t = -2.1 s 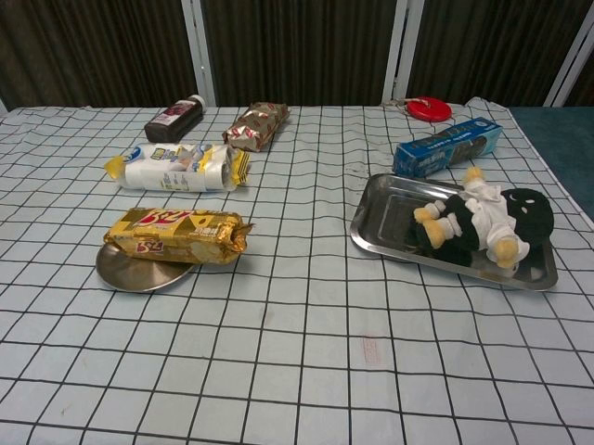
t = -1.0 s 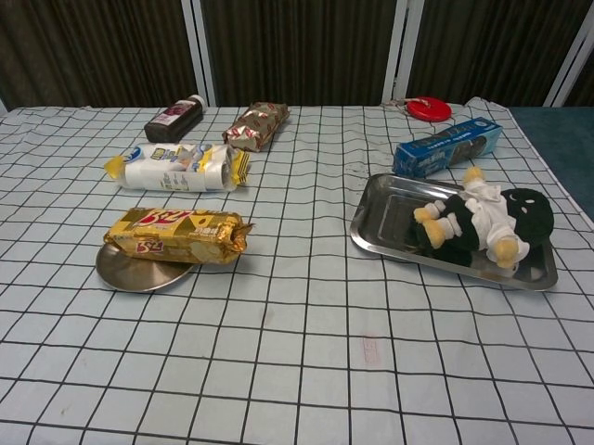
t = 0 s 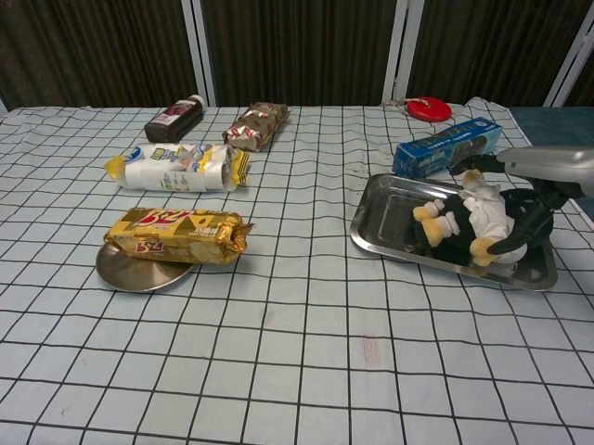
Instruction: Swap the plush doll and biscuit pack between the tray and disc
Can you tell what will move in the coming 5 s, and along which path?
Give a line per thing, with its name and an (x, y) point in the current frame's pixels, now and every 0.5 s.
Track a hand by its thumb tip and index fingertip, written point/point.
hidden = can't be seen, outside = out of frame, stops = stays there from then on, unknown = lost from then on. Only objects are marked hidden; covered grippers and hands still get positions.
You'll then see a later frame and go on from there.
black and white plush doll: (484, 219) (488, 214) (497, 208) (406, 171) (321, 175) (289, 190) (295, 195) stops
left robot hand: outside outside outside outside outside outside outside outside (56, 222)/(102, 152) (132, 241)/(175, 177) (169, 255)/(207, 196)
right robot hand: (488, 250)/(451, 172) (481, 244)/(457, 175) (477, 228)/(469, 171) (388, 191)/(383, 132) (316, 192)/(307, 129) (345, 193)/(319, 109) (441, 164)/(410, 62) outside outside outside outside

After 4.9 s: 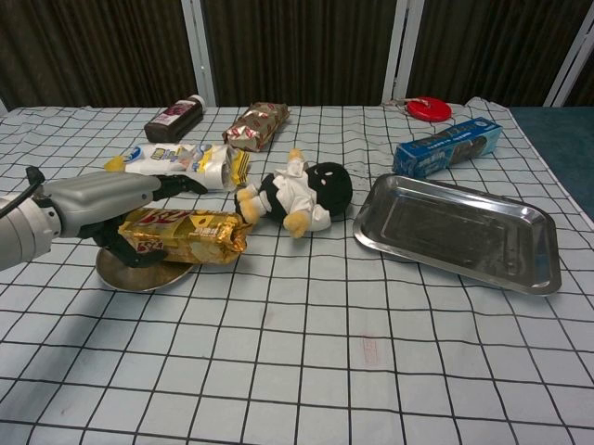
gold biscuit pack: (177, 235) (177, 236) (169, 240) (183, 253) (248, 312) (266, 305) (283, 307) stops
left robot hand: (166, 253)/(206, 191) (178, 260)/(211, 211) (180, 256)/(198, 212) (196, 271)/(216, 220) (257, 332)/(278, 280) (277, 325)/(293, 271) (275, 329)/(315, 246) (226, 254)/(272, 176) (265, 222)/(306, 151) (296, 222)/(331, 156) (302, 224)/(328, 164)

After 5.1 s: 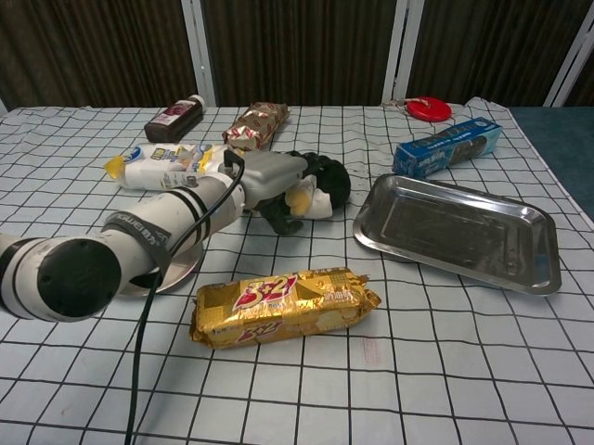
black and white plush doll: (294, 190) (290, 191) (283, 164) (211, 174) (131, 212) (137, 231) (138, 239) stops
left robot hand: (303, 224)/(328, 165) (296, 210)/(316, 160) (289, 187)/(310, 130) (215, 199)/(240, 136) (139, 238)/(165, 174) (143, 254)/(169, 188) (126, 261)/(162, 183) (45, 248)/(78, 167) outside outside outside
right robot hand: outside outside outside outside outside outside outside outside (536, 233)/(470, 119) (473, 268)/(406, 161) (368, 327)/(300, 232)

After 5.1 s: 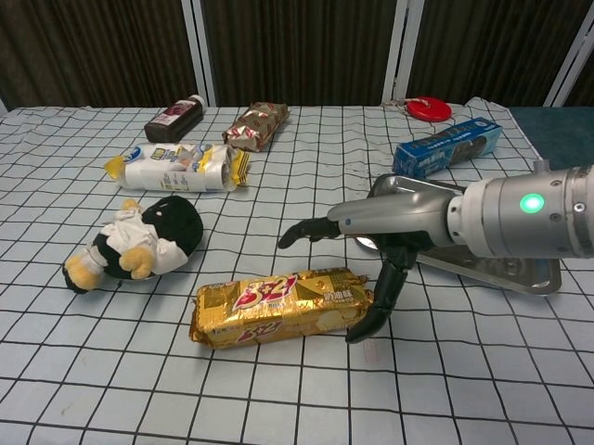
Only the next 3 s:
gold biscuit pack: (283, 307) (283, 307) (295, 278) (360, 197) (455, 194) (470, 220) (470, 233)
right robot hand: (347, 339)/(279, 246) (328, 348)/(290, 273) (323, 299)/(314, 249) (383, 218)/(384, 172) (473, 214)/(477, 172) (507, 223)/(488, 153) outside

